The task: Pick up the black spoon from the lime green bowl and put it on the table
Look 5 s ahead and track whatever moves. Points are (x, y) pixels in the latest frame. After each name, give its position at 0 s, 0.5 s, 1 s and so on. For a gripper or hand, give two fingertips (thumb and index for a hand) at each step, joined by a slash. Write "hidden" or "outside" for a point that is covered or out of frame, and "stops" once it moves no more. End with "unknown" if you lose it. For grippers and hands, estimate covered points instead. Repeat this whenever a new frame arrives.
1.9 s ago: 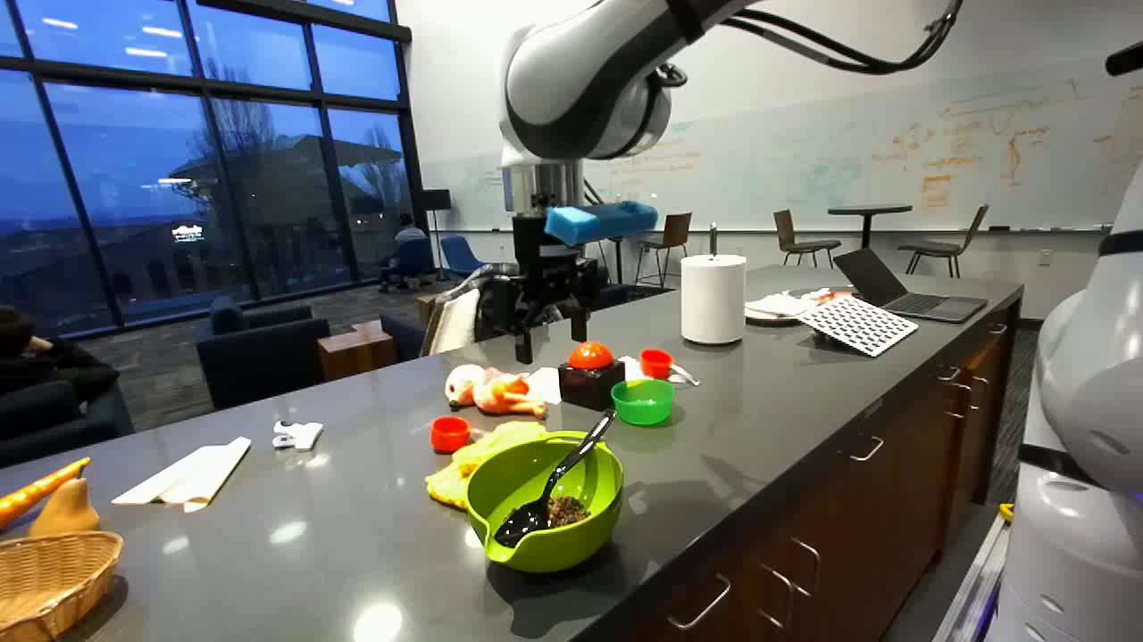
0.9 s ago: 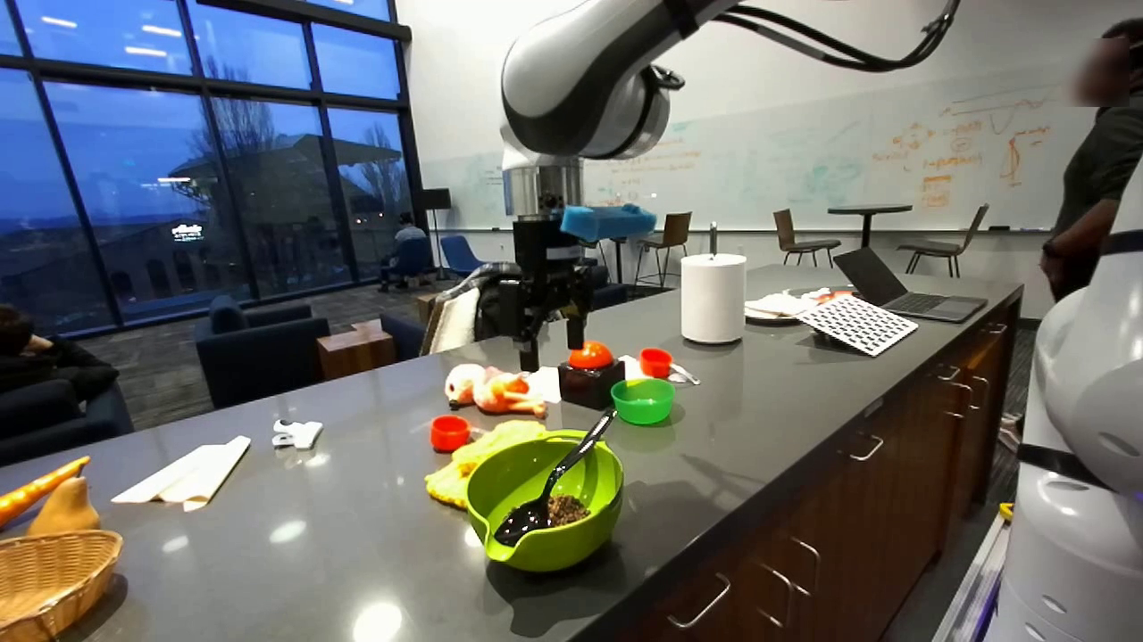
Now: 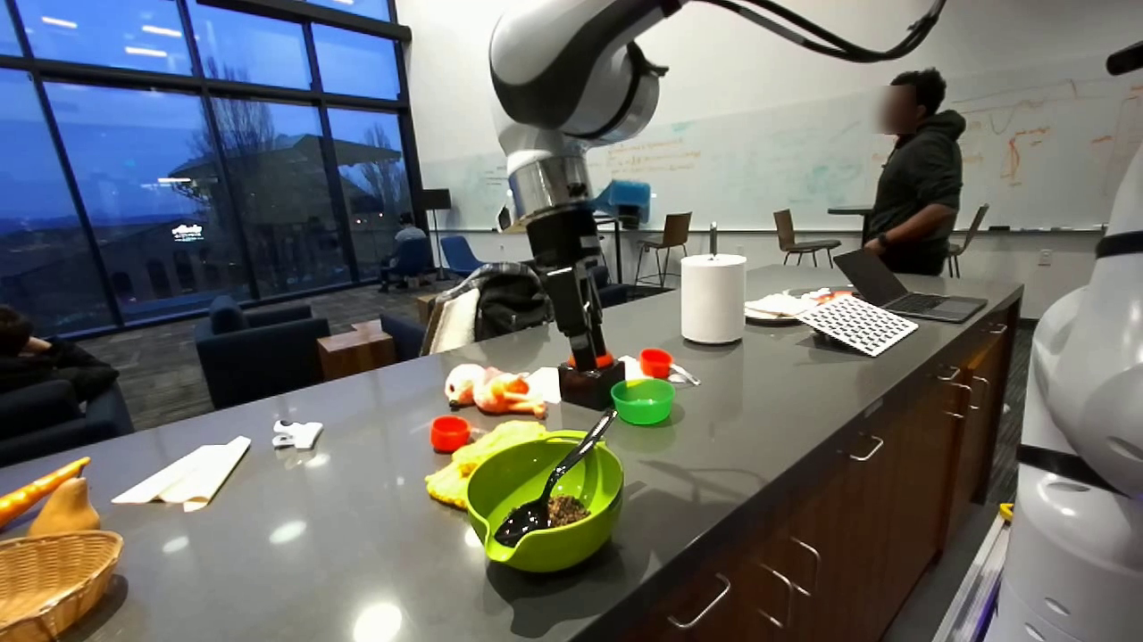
hand on the right: (866, 250)/(866, 257) (779, 251)/(779, 260) (715, 248)/(709, 255) (682, 250)/(676, 257) (685, 251)/(687, 257) (697, 248)/(707, 253) (658, 264)/(660, 270) (618, 279)/(611, 287) (642, 263)/(645, 270) (674, 248)/(687, 253) (684, 251)/(697, 254)
gripper: (597, 359)/(588, 371) (602, 366)/(608, 374) (593, 372)/(626, 368) (588, 380)/(633, 370) (580, 395)/(625, 387) (586, 408)/(629, 400) (591, 422)/(633, 413) (597, 439)/(638, 430) (594, 440)/(635, 430) (578, 418)/(621, 409) (587, 406)/(628, 399)

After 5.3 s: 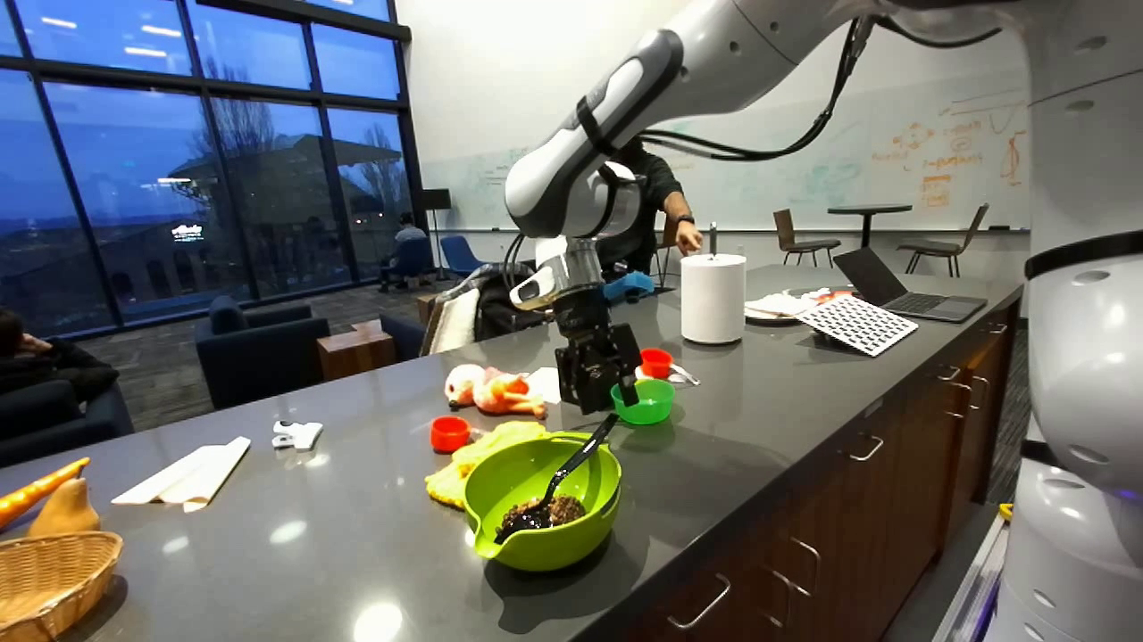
black spoon: (550, 489) (550, 489) (550, 489) (550, 488) (550, 486) (549, 483) (546, 472) (539, 444) (545, 413) (574, 379) (605, 345)
white paper towel sheet: (713, 298) (713, 298) (713, 298) (714, 297) (709, 292) (649, 295) (643, 311) (628, 302) (618, 271) hidden (716, 219)
hand on the right: (686, 251)/(698, 253) (688, 238)/(697, 240) (697, 254)/(707, 260) (744, 265)/(759, 278) (733, 256)/(728, 270) (673, 239)/(667, 246) (701, 250)/(711, 255) (680, 249)/(684, 257) (639, 248)/(634, 260) outside outside
hand on the left: outside outside outside outside outside outside (649, 278)/(660, 276) (627, 303)/(632, 310) outside outside outside
gripper: (591, 414)/(631, 406) (592, 417)/(632, 407) (593, 418)/(634, 408) (594, 425)/(634, 414) (599, 435)/(634, 426) (613, 438)/(625, 435) (610, 426)/(612, 426) (603, 394)/(605, 393) (606, 365)/(608, 364) (637, 335)/(639, 335) (684, 306)/(685, 306)

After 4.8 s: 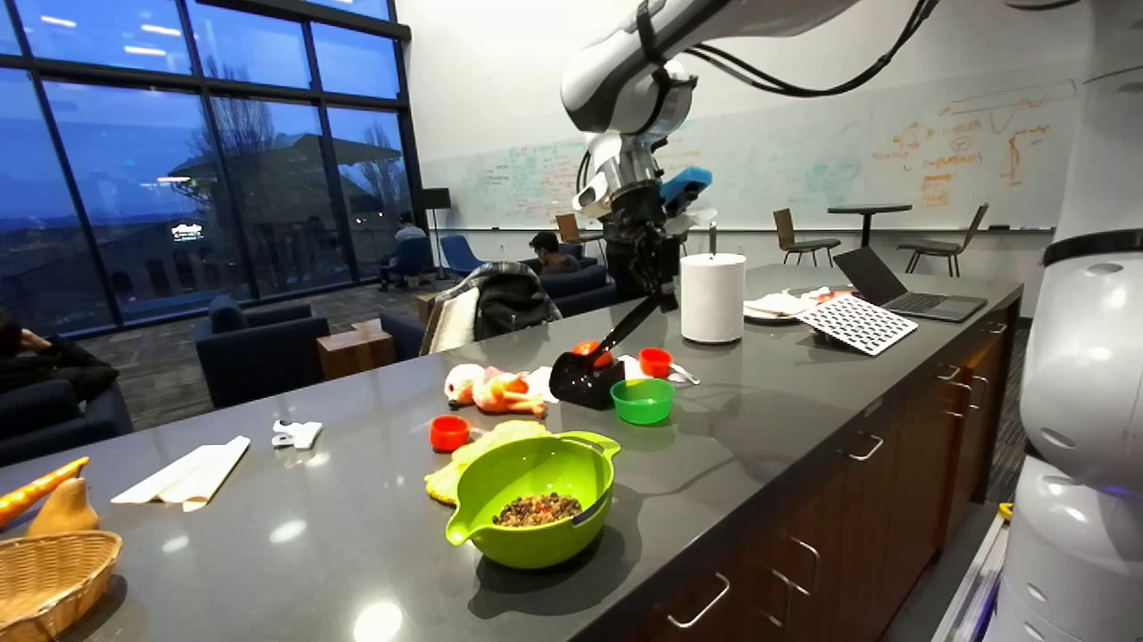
black spoon: (598, 351) (615, 339) (630, 364) (652, 389) (657, 399) (662, 410) (657, 420) (653, 432) (650, 446) stops
white paper towel sheet: (680, 221) (771, 216) (897, 217) (1016, 223) hidden hidden hidden hidden hidden hidden hidden
hand on the right: outside (767, 214)/(778, 219) (894, 215)/(907, 221) (1014, 223)/(1027, 232) outside outside outside outside outside outside outside
gripper: (669, 314)/(670, 314) (695, 310)/(696, 310) (716, 347)/(717, 346) (746, 379)/(746, 378) (760, 394)/(760, 392) (751, 419)/(750, 418) (739, 447)/(739, 446) (732, 466)/(732, 464) (716, 452)/(715, 444) (702, 428)/(698, 403) (728, 388)/(721, 365)

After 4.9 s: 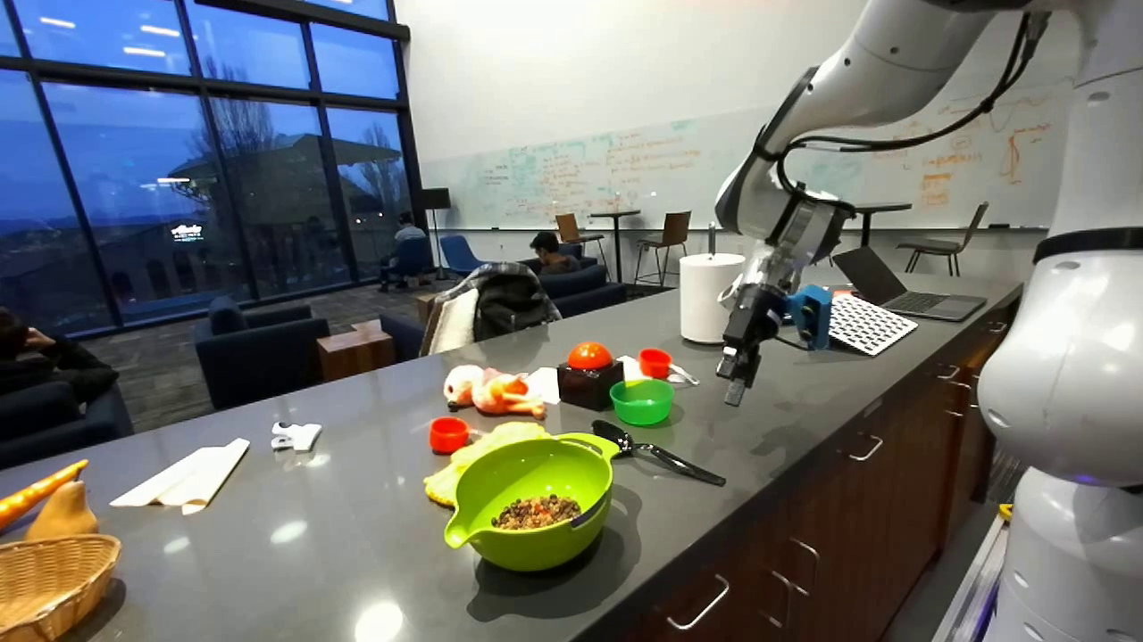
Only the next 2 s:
gripper: (730, 406)/(724, 381) (708, 345)/(700, 332) (646, 310)/(643, 316) (589, 295)/(572, 314) (524, 291)/(502, 311)

